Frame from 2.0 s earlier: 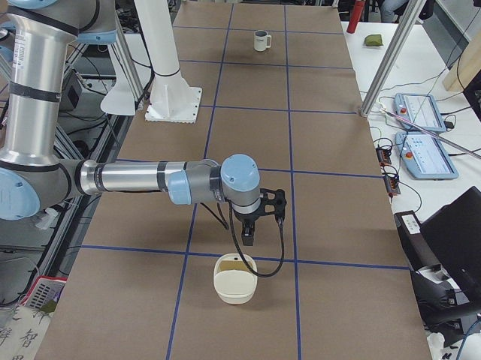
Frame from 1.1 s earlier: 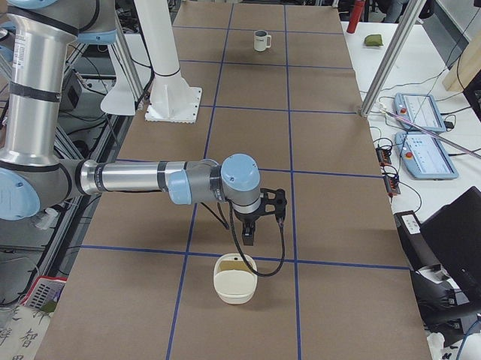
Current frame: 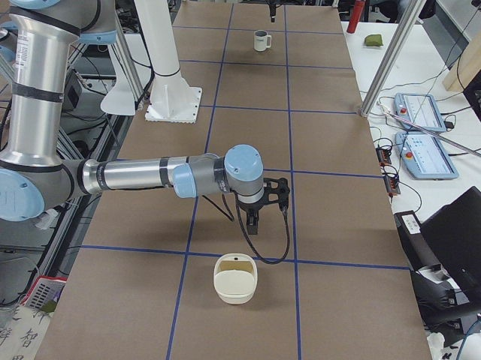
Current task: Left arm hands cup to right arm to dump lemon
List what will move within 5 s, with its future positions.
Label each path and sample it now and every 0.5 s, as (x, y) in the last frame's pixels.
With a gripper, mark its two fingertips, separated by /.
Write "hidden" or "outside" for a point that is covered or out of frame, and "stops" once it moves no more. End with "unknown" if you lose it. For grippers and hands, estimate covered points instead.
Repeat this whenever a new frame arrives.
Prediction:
white mug: (262, 40) (262, 40) (262, 40) (263, 39) (274, 32) (285, 25) (295, 34) (303, 43) (302, 50) (302, 57) (299, 65)
robot's left gripper: (269, 22)/(270, 27) (263, 27)/(263, 33) (258, 34)/(258, 40) (258, 38)/(258, 40) (267, 31)/(267, 31) (282, 21)/(282, 21) (293, 21)/(293, 22) (297, 40)/(298, 40) (298, 47)/(298, 47) (296, 54)/(297, 54) (296, 60)/(296, 61)
robot's right gripper: (256, 203)/(255, 229) (256, 201)/(256, 227) (257, 200)/(256, 226) (257, 199)/(256, 225) (258, 194)/(257, 220) (266, 184)/(269, 209) (284, 156)/(291, 178) (295, 117)/(306, 134) (286, 92)/(296, 104) (275, 77)/(286, 88) (270, 77)/(281, 86)

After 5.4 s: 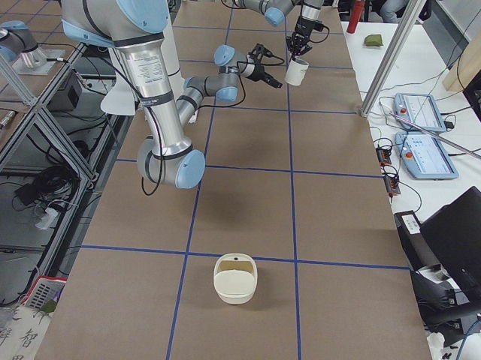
white mug: (296, 71) (290, 73) (284, 75) (279, 77) (276, 78) (275, 78) (276, 80) (277, 83) (278, 120) (278, 160) (277, 196)
robot's left gripper: (291, 65)/(292, 65) (284, 69)/(285, 69) (279, 70)/(279, 71) (274, 69)/(275, 69) (271, 70)/(272, 70) (271, 70)/(272, 70) (269, 66)/(278, 71) (276, 58)/(289, 63) (282, 57)/(295, 61) stops
robot's right gripper: (270, 78)/(281, 86) (270, 78)/(281, 86) (270, 78)/(281, 86) (270, 78)/(281, 86) (270, 78)/(281, 86) (270, 78)/(281, 86) (270, 78)/(280, 86) (272, 82)/(282, 91) (284, 115)/(292, 124) (287, 154)/(293, 168) (273, 198)/(278, 217)

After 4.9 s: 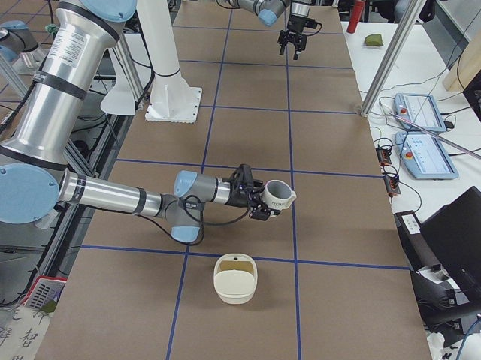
white mug: (278, 195) (265, 206) (252, 218) (240, 229) (239, 227) (241, 231) (243, 234) (244, 234) (244, 232) (245, 230) (241, 230)
robot's left gripper: (282, 58)/(294, 62) (281, 58)/(294, 63) (282, 58)/(294, 62) (282, 57)/(295, 61) (284, 56)/(297, 60) (285, 55)/(298, 59) (286, 54)/(299, 57) (287, 52)/(301, 55) stops
robot's right gripper: (275, 195)/(280, 214) (259, 209)/(263, 232) (246, 214)/(248, 238) (240, 214)/(240, 237) (241, 209)/(238, 227) (245, 216)/(240, 232) (251, 223)/(245, 234) (256, 223)/(249, 229) (254, 221)/(247, 223) (252, 223)/(245, 222) (247, 226)/(240, 223)

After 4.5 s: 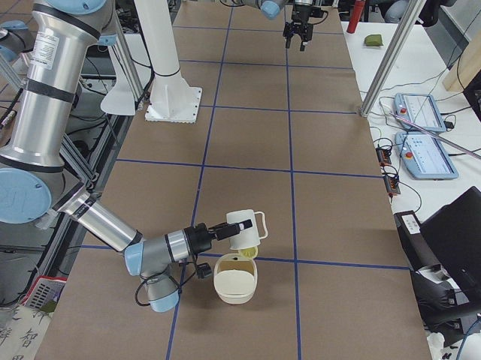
white mug: (245, 229) (241, 230) (238, 231) (235, 231) (233, 231) (233, 230) (245, 218) (274, 187) (301, 161) (323, 142) (322, 124)
robot's right gripper: (251, 223)/(244, 222) (247, 226)/(240, 223) (246, 223)/(240, 222) (243, 216)/(240, 222) (235, 212)/(235, 229) (228, 217)/(230, 240) (244, 206)/(249, 231) (275, 173)/(280, 197) (308, 153)/(316, 174) (326, 143)/(336, 157) (314, 119)/(322, 125)

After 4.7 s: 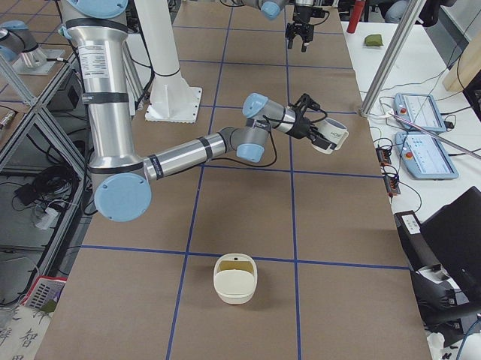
white mug: (330, 136) (318, 119) (306, 102) (294, 86) (291, 82) (290, 80) stops
robot's left gripper: (290, 52)/(303, 54) (290, 52)/(303, 55) (289, 54)/(301, 57) (287, 56)/(299, 58) (284, 59)/(295, 61) (283, 64)/(293, 66) (284, 67)/(293, 70) (284, 71)/(291, 73) (283, 74)/(289, 75) stops
robot's right gripper: (326, 136)/(335, 147) (308, 110)/(316, 115) (297, 96)/(304, 100) (292, 88)/(299, 92) (289, 83)/(296, 87) (287, 83)/(295, 86) stops

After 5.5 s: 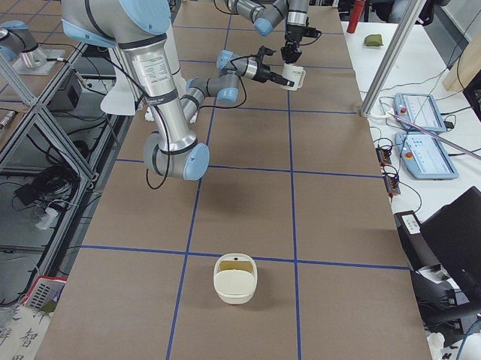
white mug: (293, 77) (305, 68) (317, 59) (325, 49) (318, 39) (311, 29) (297, 27) (278, 31) (274, 33) (270, 36) (266, 39)
robot's left gripper: (287, 74)/(288, 74) (300, 68)/(301, 68) (314, 58)/(315, 58) (324, 44)/(324, 44) (324, 28)/(325, 28) (313, 23)/(313, 24) (292, 22)/(292, 22) (276, 27)/(276, 28) (267, 34)/(267, 34) (264, 34)/(265, 37) (265, 28)/(265, 34)
robot's right gripper: (286, 81)/(294, 85) (286, 81)/(294, 85) (287, 82)/(295, 86) (296, 90)/(306, 94) (305, 108)/(316, 117) (302, 129)/(310, 144) (286, 153)/(291, 172) (273, 171)/(276, 192) (270, 177)/(272, 197) (268, 176)/(269, 197) (266, 182)/(267, 204)

